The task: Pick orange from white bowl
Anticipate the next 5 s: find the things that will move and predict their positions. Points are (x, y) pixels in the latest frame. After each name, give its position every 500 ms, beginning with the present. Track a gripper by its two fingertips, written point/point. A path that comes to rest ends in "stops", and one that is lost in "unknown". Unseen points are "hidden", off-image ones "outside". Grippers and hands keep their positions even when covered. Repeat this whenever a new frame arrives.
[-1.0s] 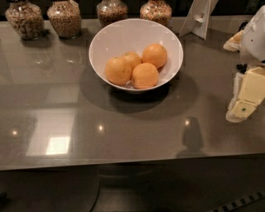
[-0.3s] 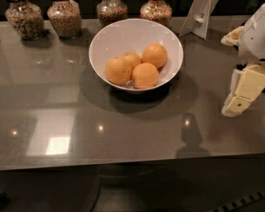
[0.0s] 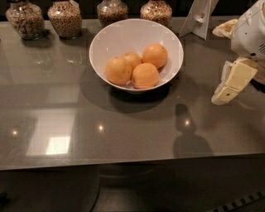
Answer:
robot gripper: (214, 32)/(214, 102) (190, 17)/(194, 80) (167, 3)/(175, 62) (153, 0)/(163, 55) (149, 2)/(162, 57) (150, 15)/(164, 59) (154, 34)/(164, 57) (155, 37)/(165, 59) (154, 38)/(165, 64) (151, 41)/(163, 66) (149, 44)/(161, 67)

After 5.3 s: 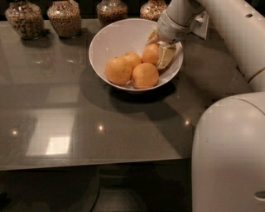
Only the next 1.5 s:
orange: (154, 55) (154, 55) (156, 51) (157, 48)
robot gripper: (147, 46)/(159, 68) (147, 46)/(159, 67) (149, 41)/(160, 64) (150, 37)/(161, 60)

